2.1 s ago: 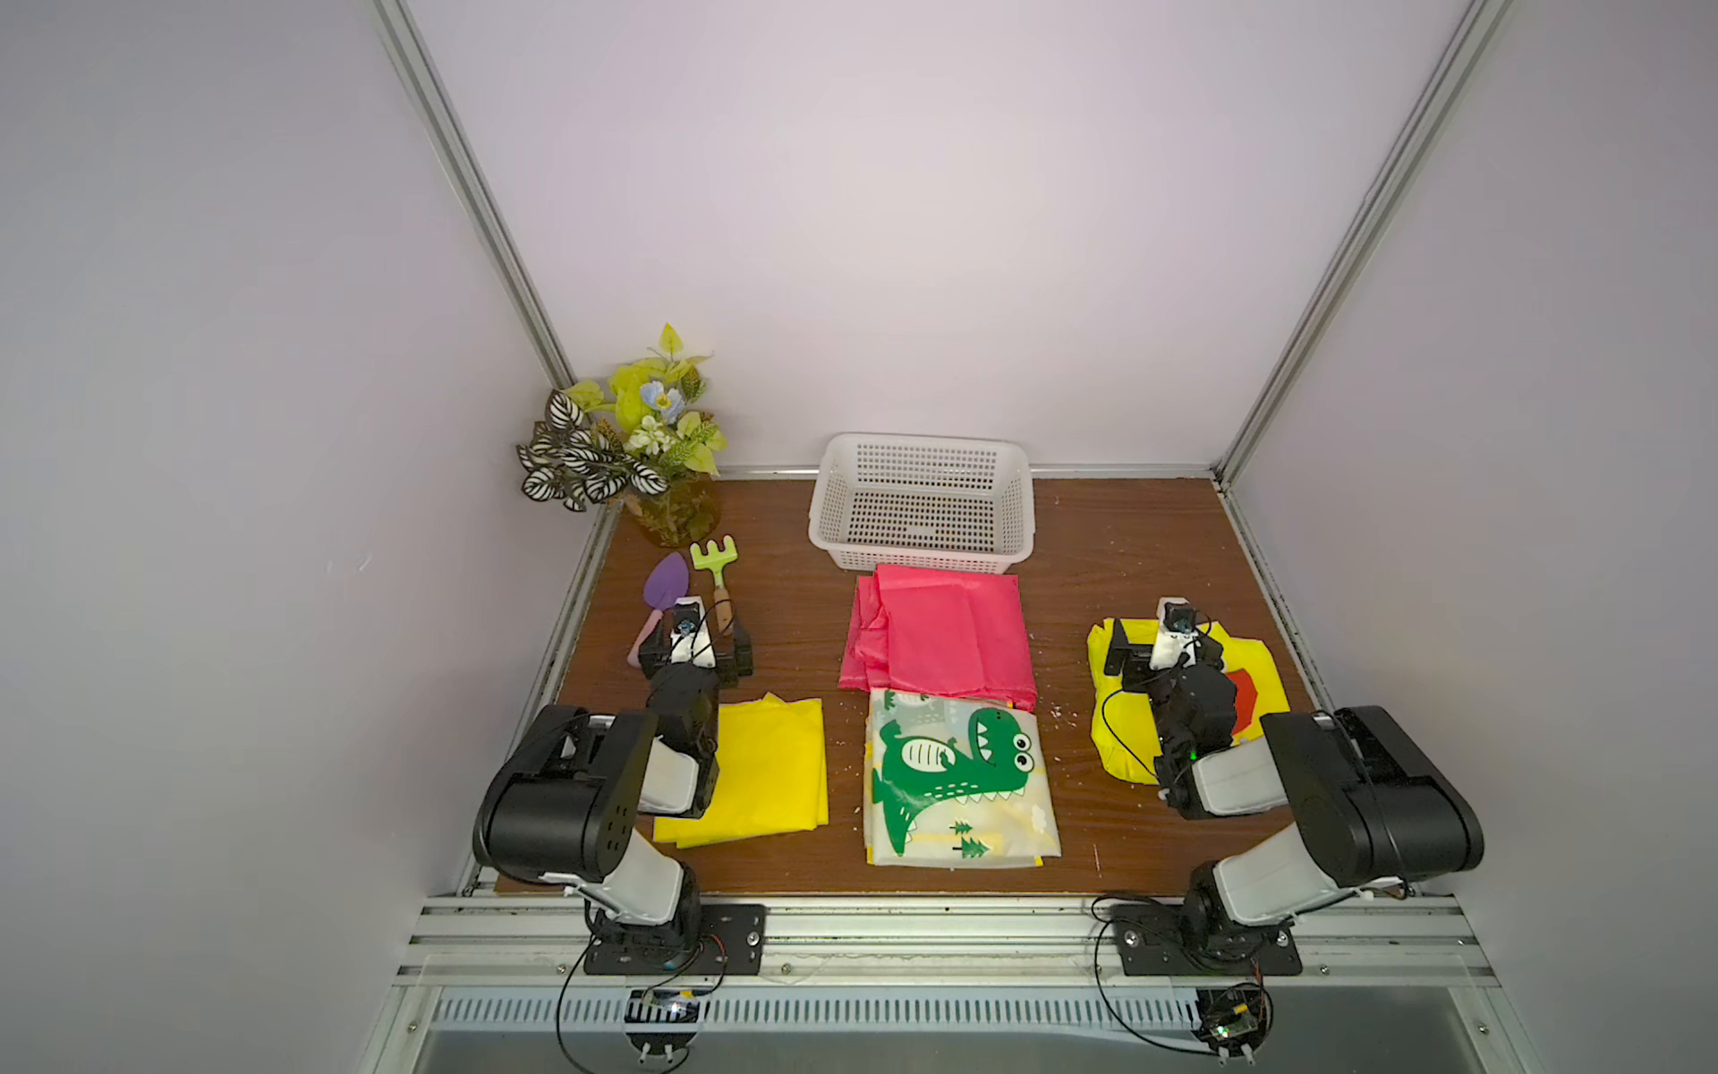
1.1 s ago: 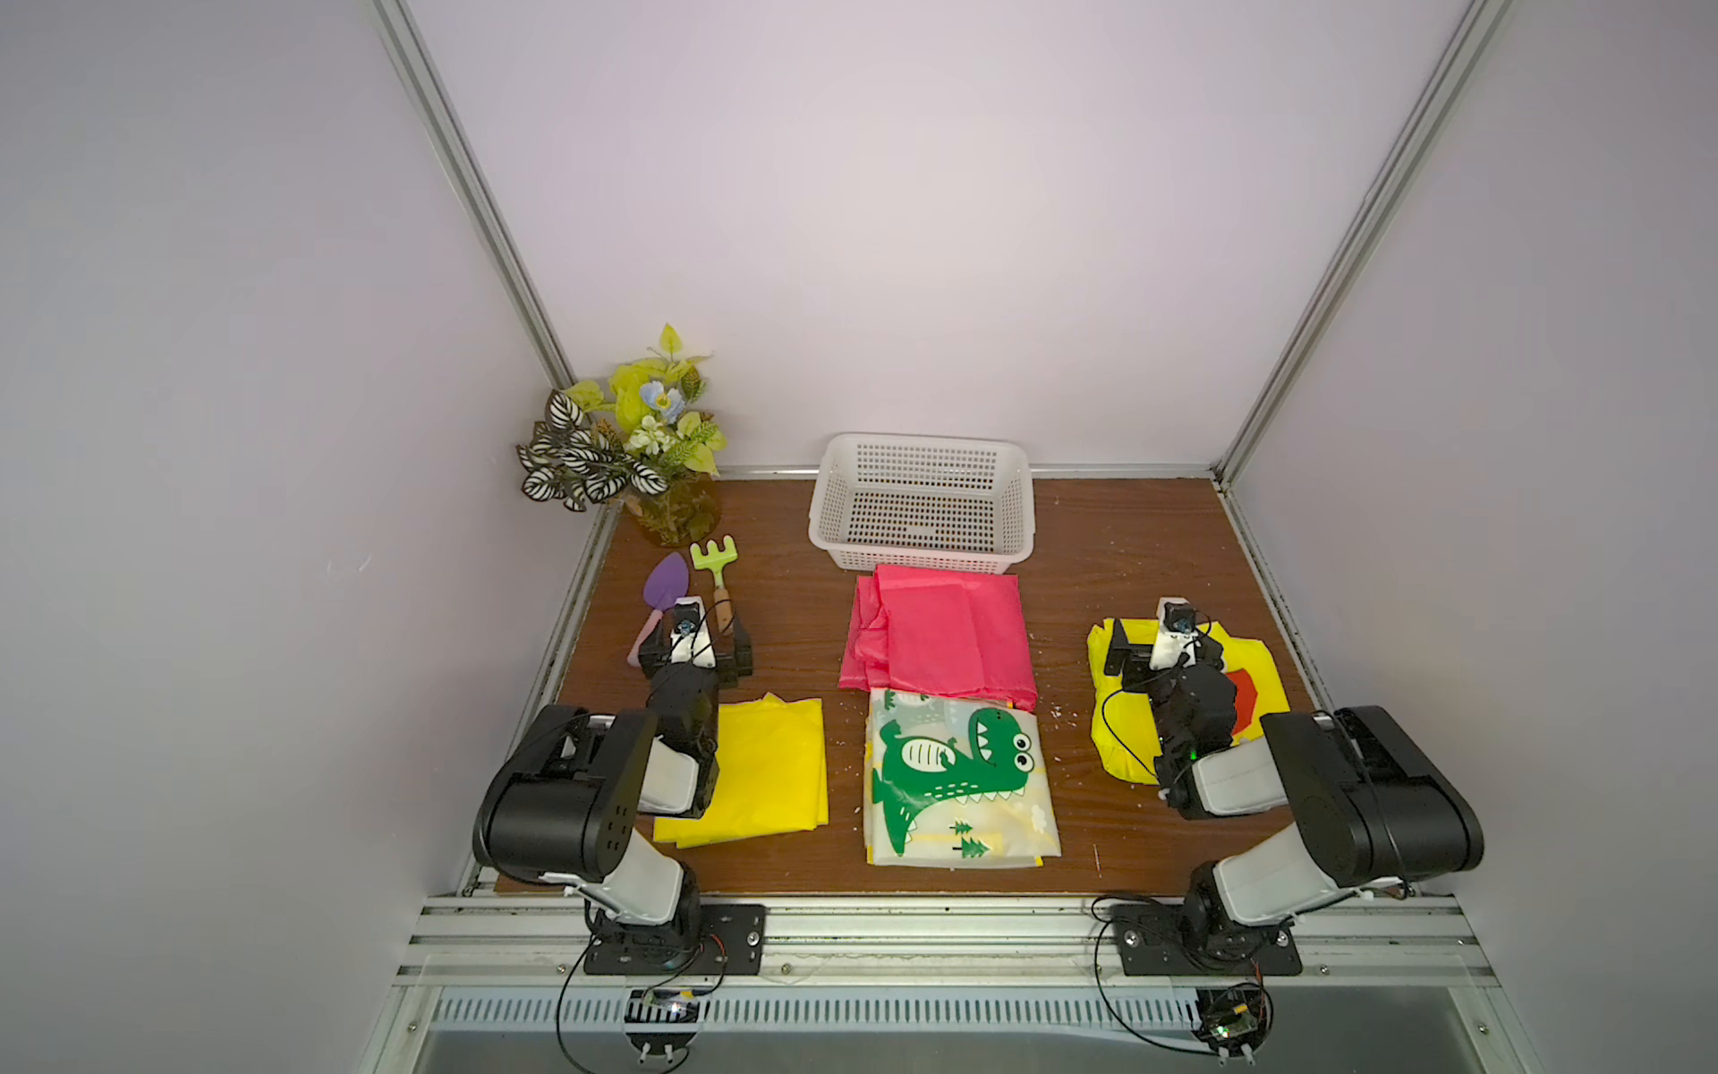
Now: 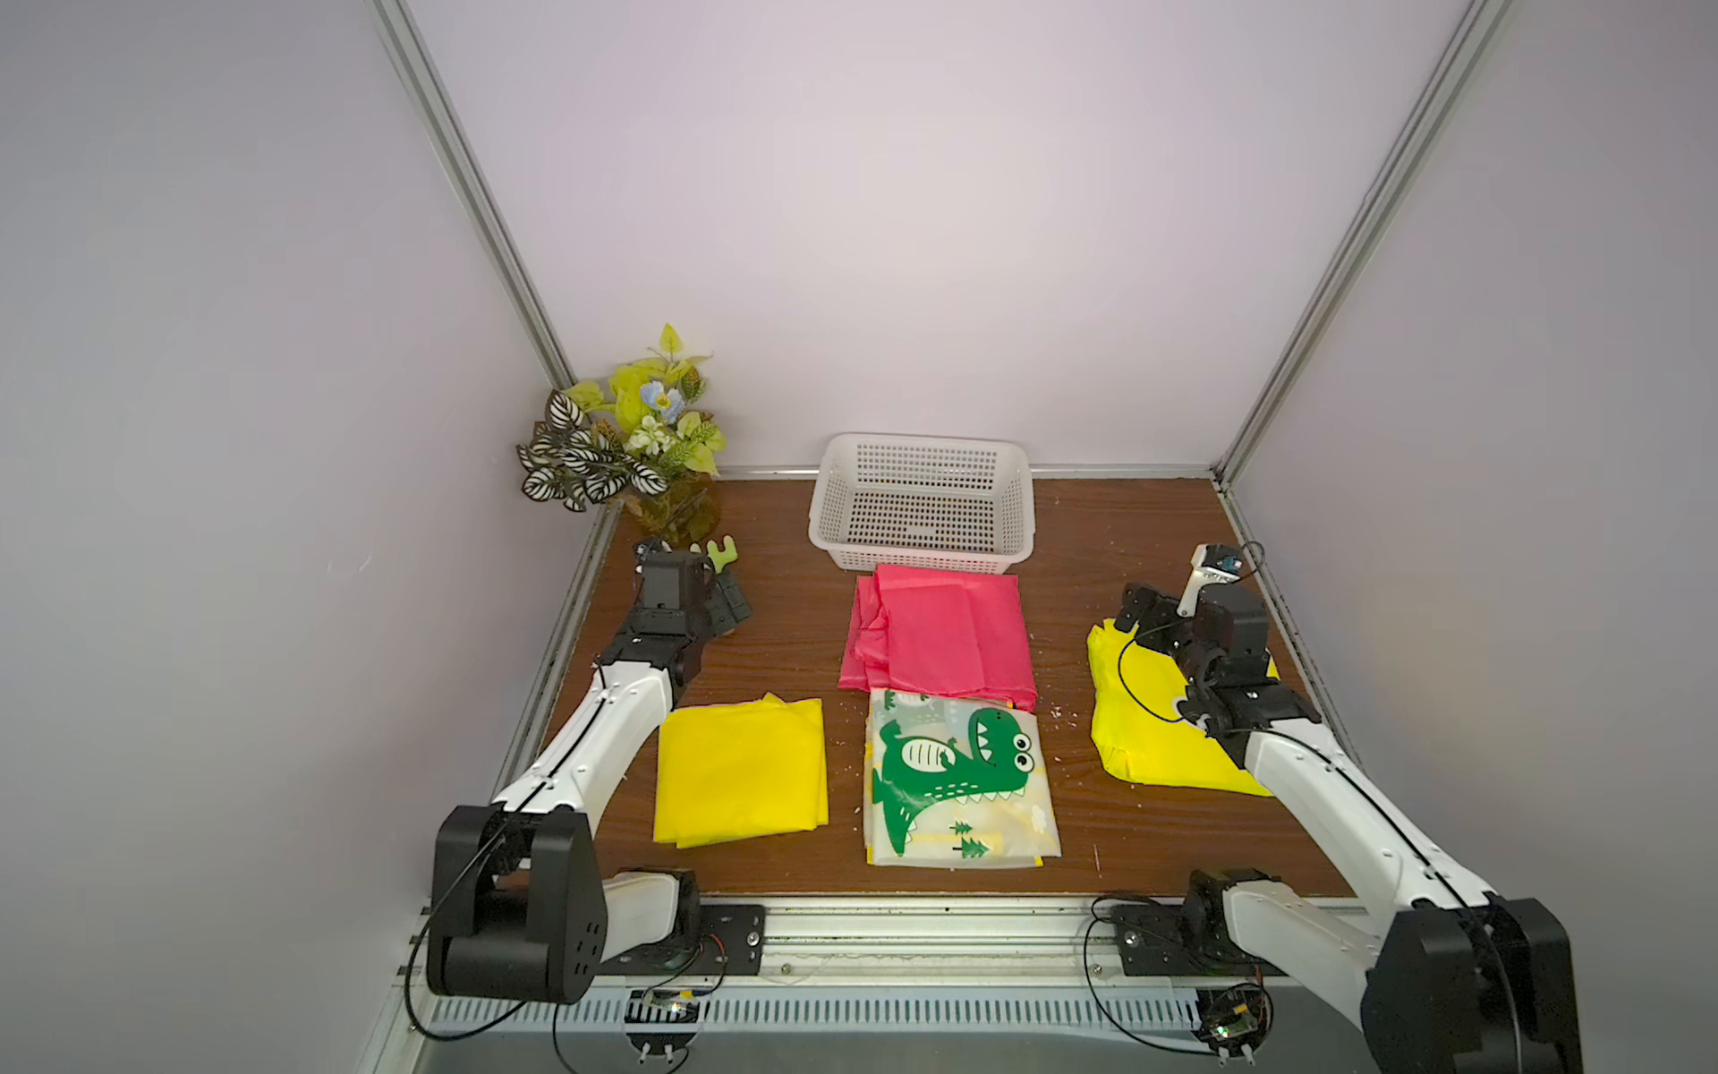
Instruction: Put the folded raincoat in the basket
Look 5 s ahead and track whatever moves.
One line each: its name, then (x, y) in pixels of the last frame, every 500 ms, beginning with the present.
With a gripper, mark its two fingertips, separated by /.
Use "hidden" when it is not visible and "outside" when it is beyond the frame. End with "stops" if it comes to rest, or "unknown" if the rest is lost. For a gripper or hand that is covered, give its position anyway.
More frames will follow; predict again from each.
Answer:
robot's left gripper: (667, 619)/(728, 587) (757, 634)/(815, 611) (803, 648)/(863, 634) (807, 651)/(867, 642) (829, 700)/(890, 692) (849, 755)/(913, 754) (847, 776)/(909, 775) (886, 783)/(939, 786) (894, 785)/(933, 787) (924, 781)/(926, 781) (921, 774)/(924, 774)
robot's right gripper: (1127, 585)/(1191, 606) (1079, 606)/(1130, 621) (1065, 639)/(1117, 656) (1036, 660)/(1081, 675) (1018, 708)/(1056, 723) (1018, 753)/(1055, 765) (1017, 770)/(1052, 783) (1014, 775)/(1046, 787) (1013, 778)/(1039, 788) (1016, 783)/(1024, 786) (1011, 775)/(1018, 777)

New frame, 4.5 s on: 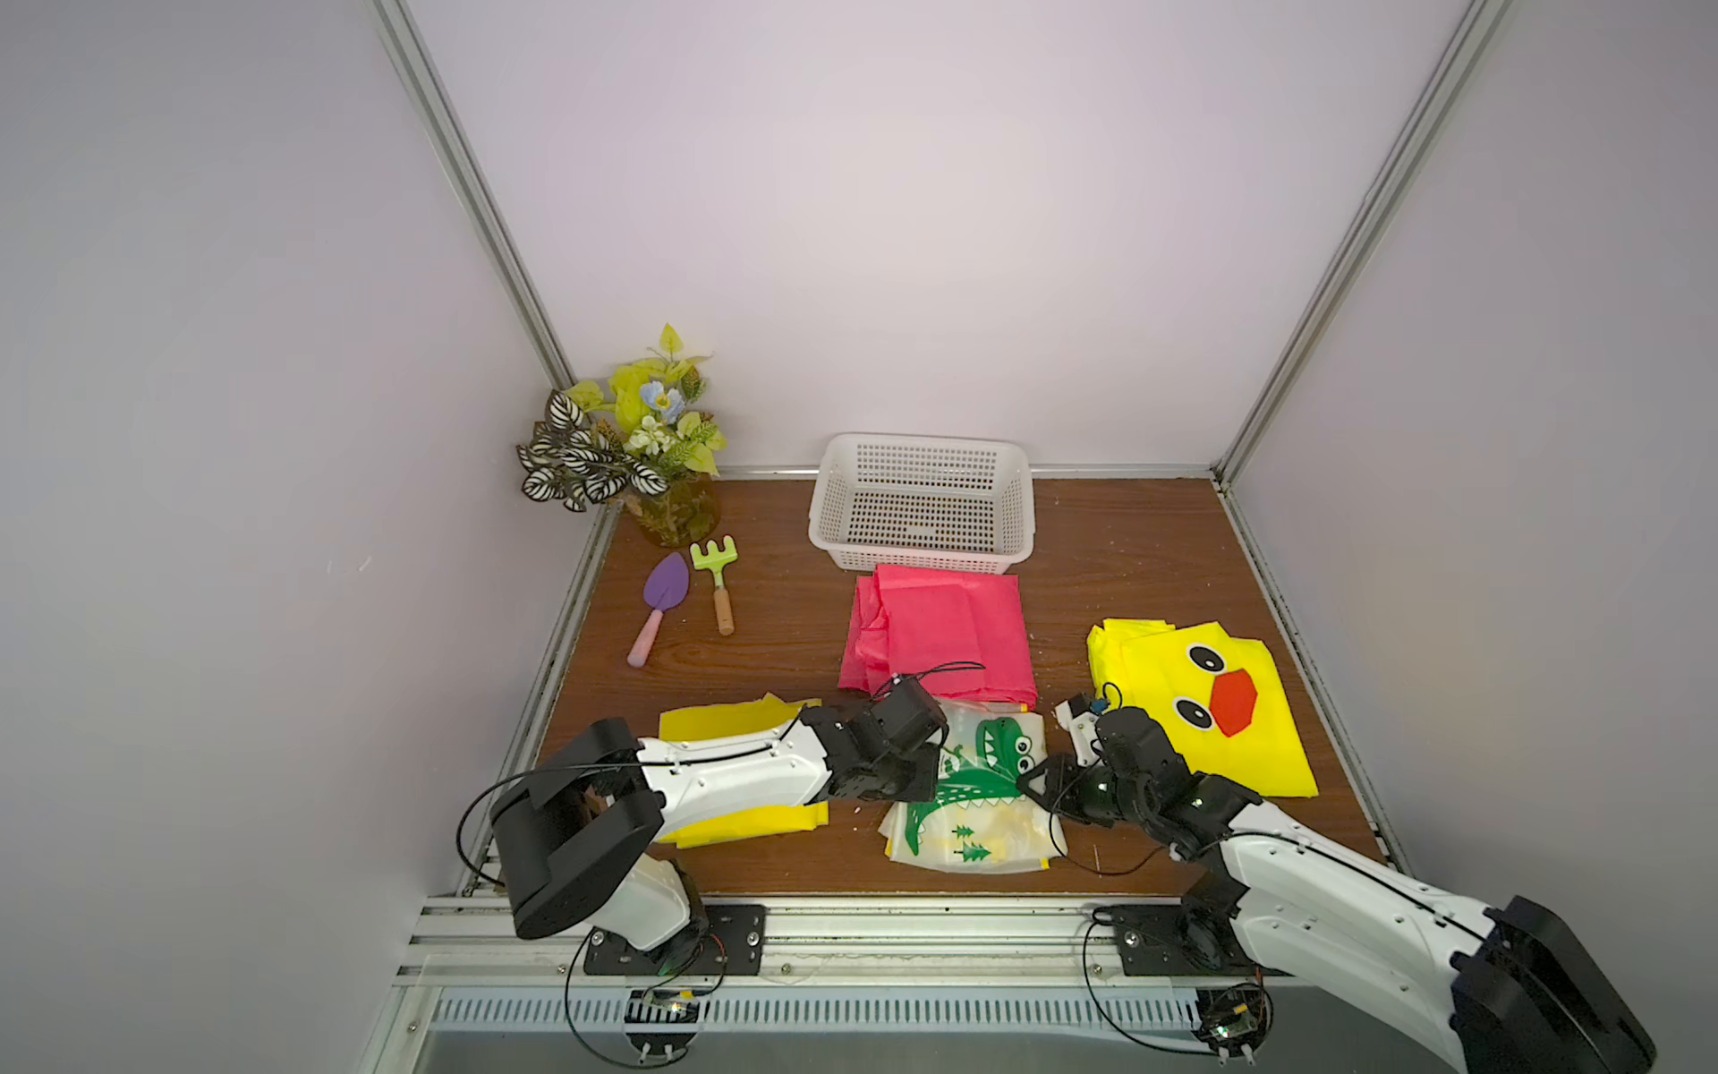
dinosaur print folded raincoat: (966, 784) (965, 765) (962, 741) (954, 699) (949, 653) (953, 607) (956, 580) (953, 550) (942, 512) (927, 486) (924, 473)
robot's left gripper: (924, 781)/(926, 781) (921, 774)/(924, 774) (912, 750)/(915, 750) (905, 703)/(909, 703) (901, 650)/(905, 650) (904, 603)/(907, 603) (916, 580)/(919, 580) (911, 548)/(914, 548) (912, 510)/(915, 510) (897, 485)/(900, 484) (888, 473)/(890, 472)
robot's right gripper: (1016, 783)/(1024, 786) (1011, 775)/(1018, 777) (1005, 747)/(1011, 748) (998, 705)/(1004, 705) (988, 654)/(995, 655) (989, 608)/(995, 609) (992, 589)/(997, 590) (983, 552)/(988, 553) (973, 512)/(978, 513) (953, 484)/(957, 486) (954, 474)/(958, 476)

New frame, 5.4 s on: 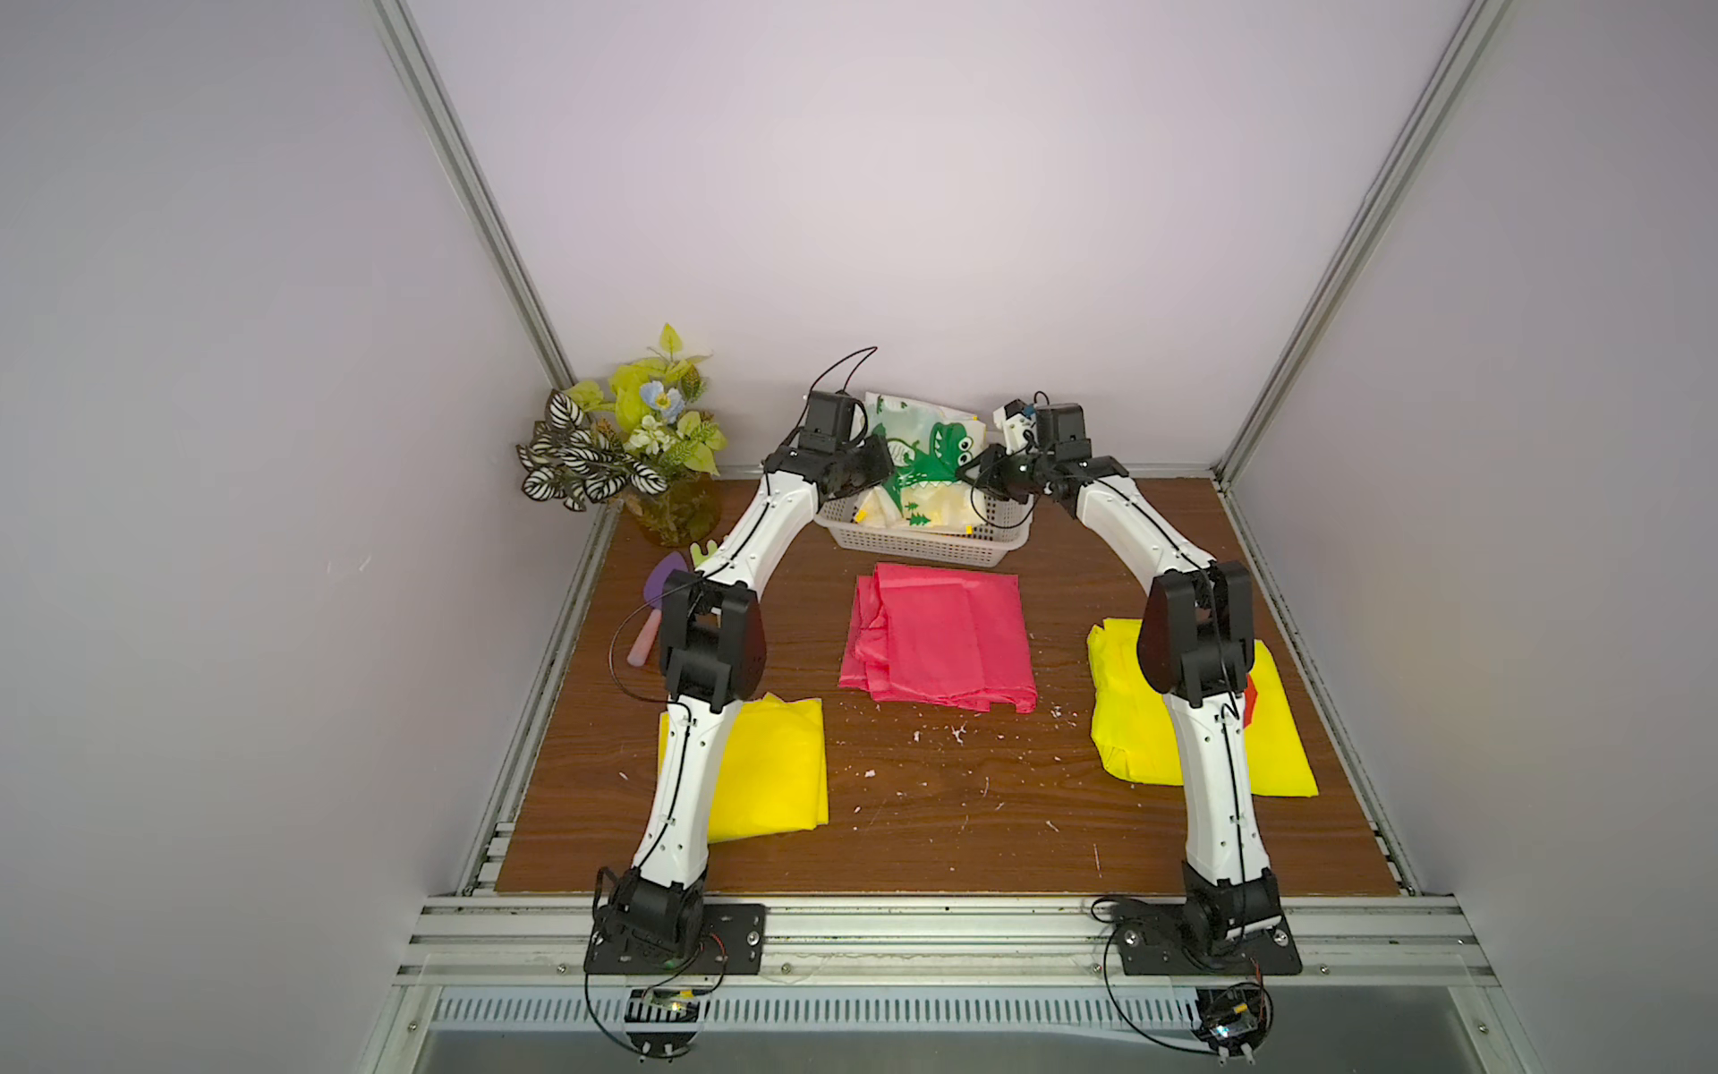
dinosaur print folded raincoat: (926, 467) (921, 475) (922, 498) (929, 499) stops
robot's left gripper: (893, 464)/(895, 463) (881, 473)/(894, 465) (851, 481)/(898, 464) (816, 419)/(873, 408) (763, 430)/(831, 423) (718, 499)/(790, 484) (704, 581)/(771, 554) (711, 638)/(775, 608) (703, 664)/(769, 638) stops
robot's right gripper: (957, 473)/(962, 475) (952, 470)/(962, 476) (954, 481)/(989, 494) (929, 477)/(958, 485) (903, 520)/(929, 525) (913, 523)/(944, 526) (937, 581)/(965, 581) (885, 705)/(911, 702) (810, 756)/(840, 754) stops

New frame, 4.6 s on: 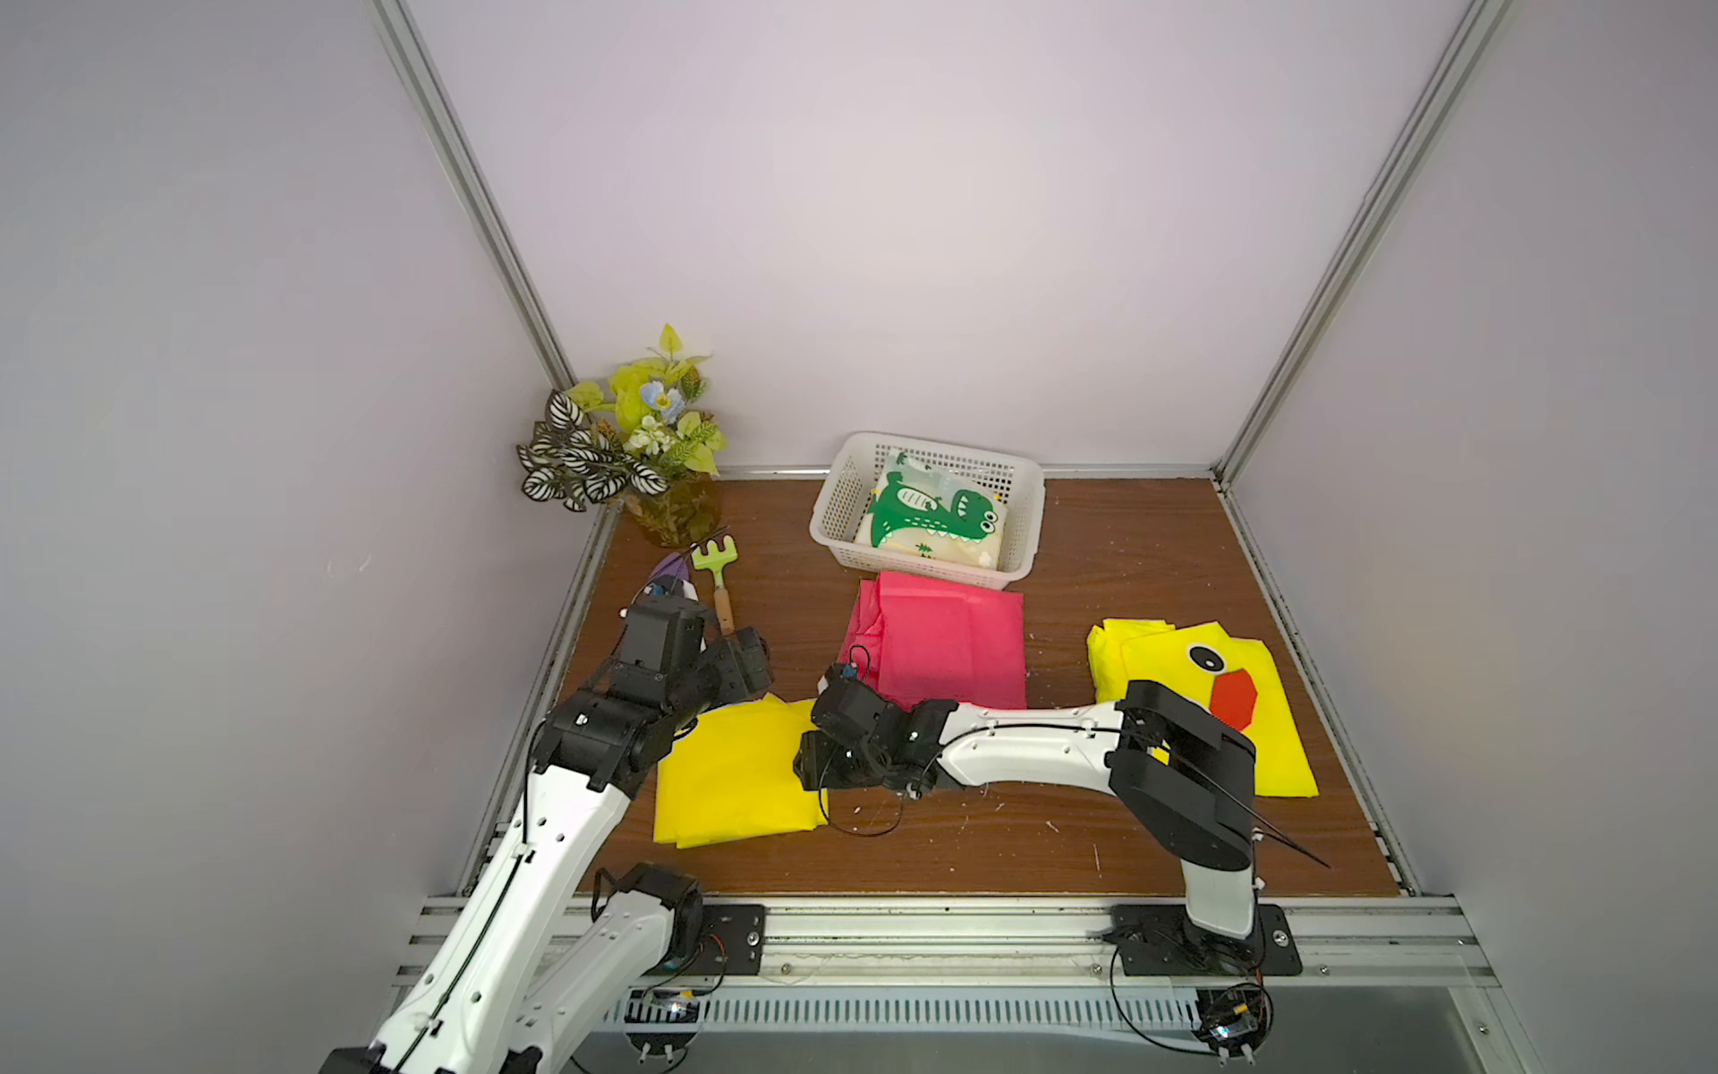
plain yellow folded raincoat: (741, 771) (741, 771) (741, 771) (753, 772) (773, 776) (776, 776) (776, 776) (776, 776) (768, 776) (787, 776) (843, 779)
robot's left gripper: (694, 672)/(763, 646) (693, 675)/(762, 649) (697, 682)/(765, 658) (697, 689)/(766, 665) (696, 693)/(765, 668) (716, 702)/(783, 681) (726, 706)/(791, 684) (723, 680)/(789, 659) (727, 682)/(792, 661) (730, 679)/(795, 659) (741, 686)/(805, 666)
robot's right gripper: (797, 764)/(831, 762) (801, 761)/(834, 760) (811, 762)/(826, 761) (828, 767)/(828, 767) (894, 791)/(894, 791) (916, 792)/(916, 792) (870, 777)/(909, 769) (825, 764)/(869, 758) (826, 760)/(857, 758) (871, 766)/(871, 766) (925, 764)/(925, 764)

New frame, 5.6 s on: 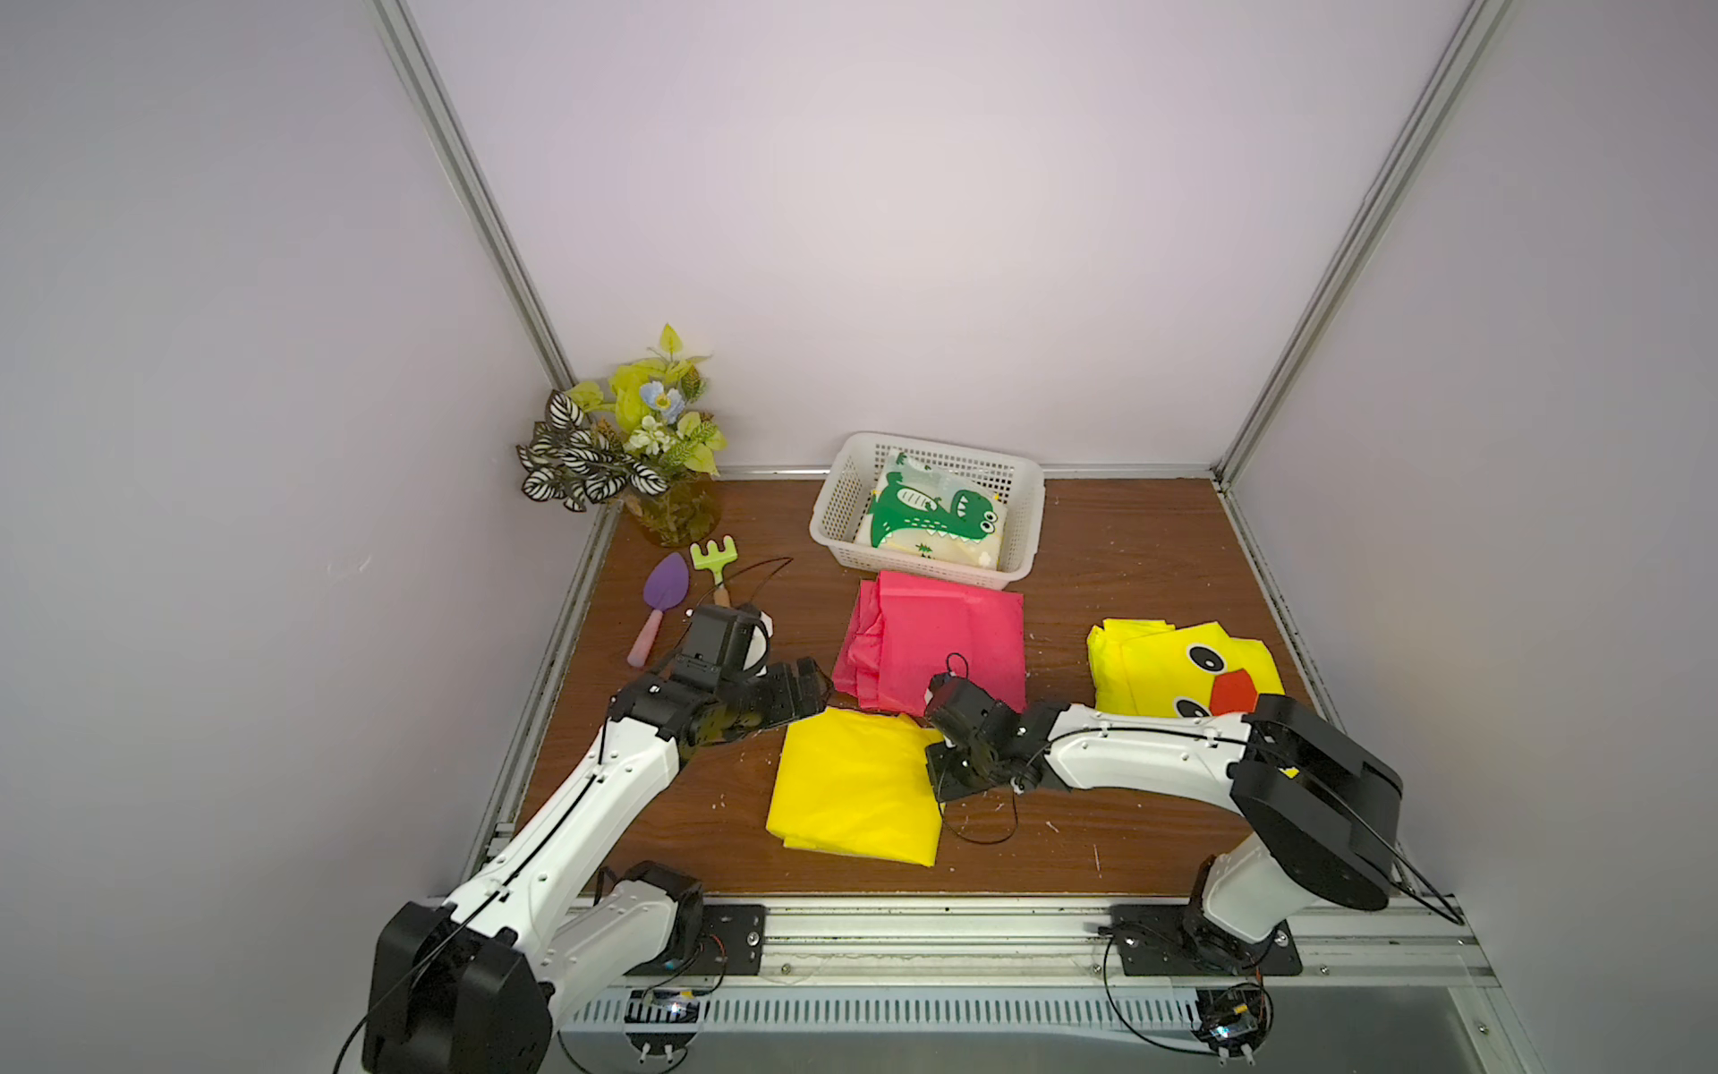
plain yellow folded raincoat: (859, 784) (846, 786) (842, 787) (848, 787) (855, 788) (861, 789) (866, 787) (869, 777) (867, 760) (869, 727) (891, 669)
robot's left gripper: (773, 707)/(832, 687) (782, 735)/(837, 714) (778, 735)/(834, 713) (761, 758)/(821, 736) (783, 783)/(845, 766) (797, 779)/(851, 763) (806, 773)/(841, 764) (829, 755)/(830, 755) (829, 734)/(831, 734) (839, 694)/(841, 694) (852, 647)/(853, 646)
robot's right gripper: (936, 774)/(937, 774) (921, 768)/(921, 768) (918, 766)/(918, 766) (931, 772)/(932, 772) (933, 776)/(933, 775) (942, 781)/(942, 781) (942, 781)/(943, 781) (939, 778)/(939, 778) (925, 766)/(926, 766) (924, 735)/(925, 734) (950, 698)/(950, 698)

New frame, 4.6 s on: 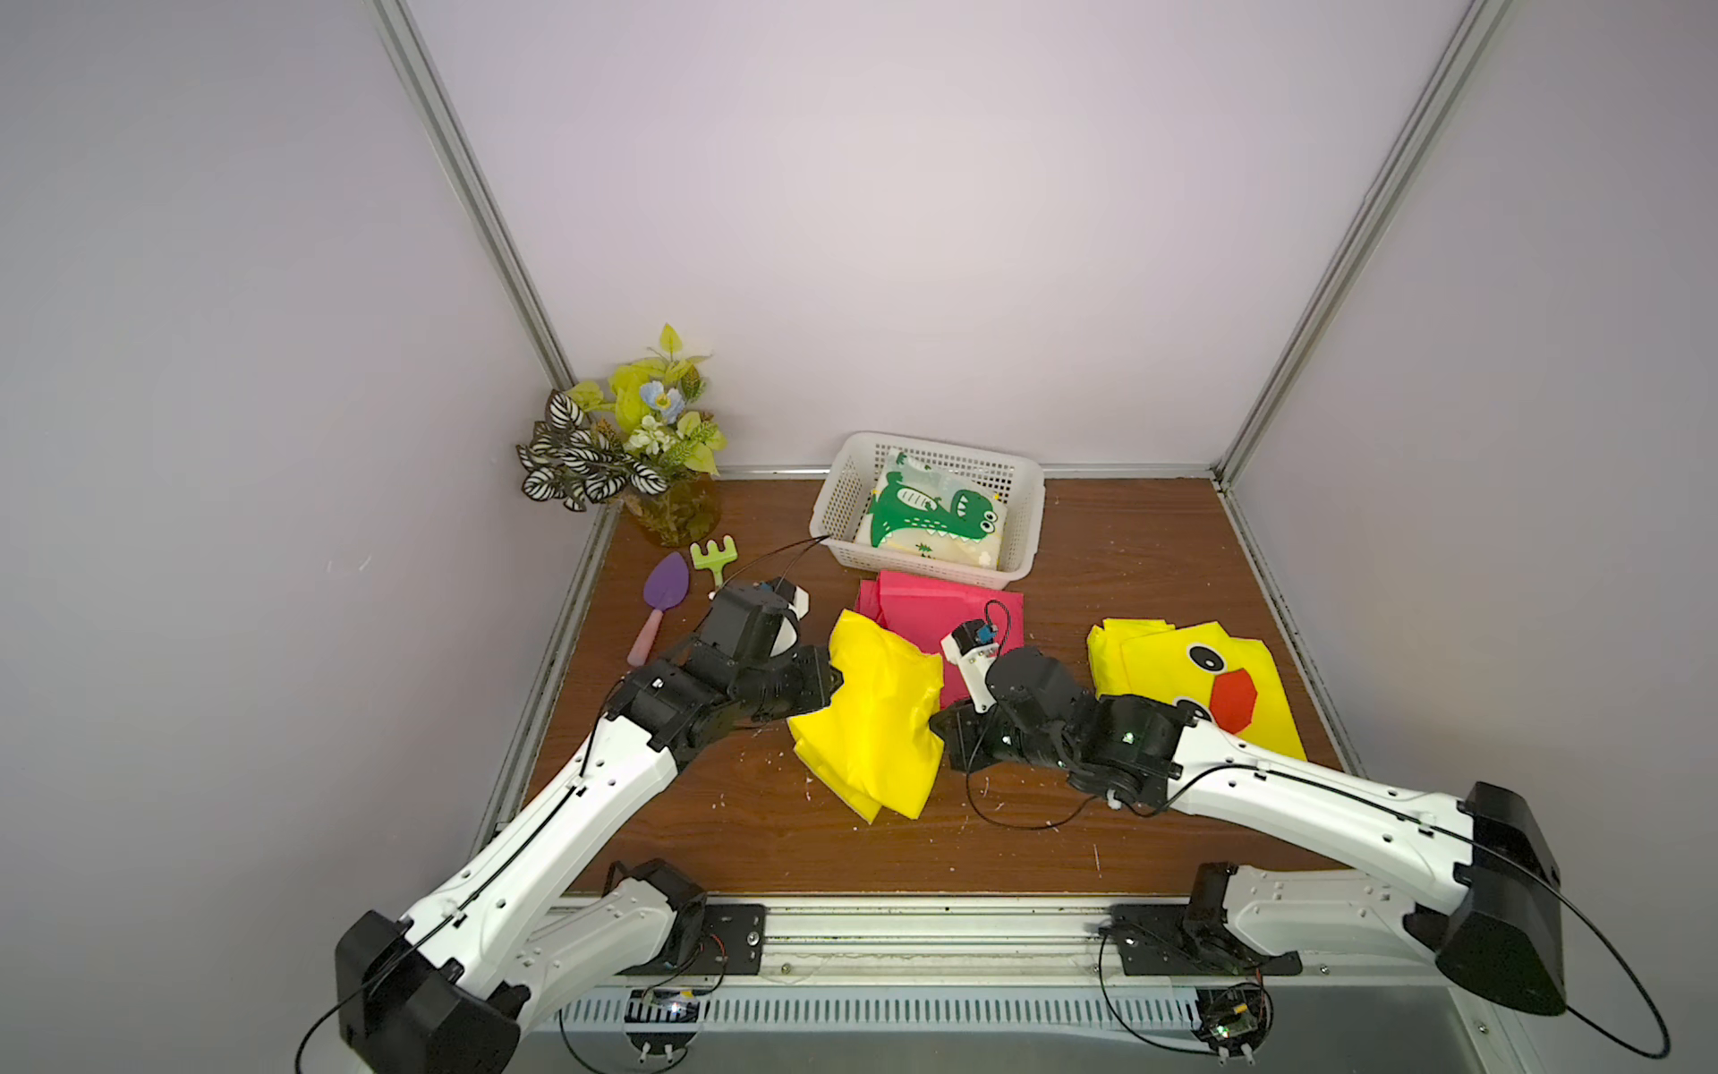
plain yellow folded raincoat: (870, 714) (899, 652) (922, 535) (952, 489) (955, 491) (929, 499) stops
robot's left gripper: (841, 680)/(843, 679) (867, 615)/(869, 615) (931, 466)/(932, 465) (954, 447)/(955, 446) (932, 459)/(933, 458) (890, 479)/(916, 467) (855, 466)/(908, 454) (777, 463)/(838, 448) (682, 544)/(752, 521) (657, 572)/(730, 549) (646, 588)/(722, 568)
robot's right gripper: (929, 728)/(930, 728) (957, 674)/(957, 674) (927, 584)/(927, 584) (983, 529)/(983, 529) (993, 493)/(993, 493) (976, 499)/(984, 502) (993, 455)/(1019, 463) (909, 443)/(930, 449) (887, 492)/(907, 498) (871, 469)/(894, 472) (871, 584)/(897, 585)

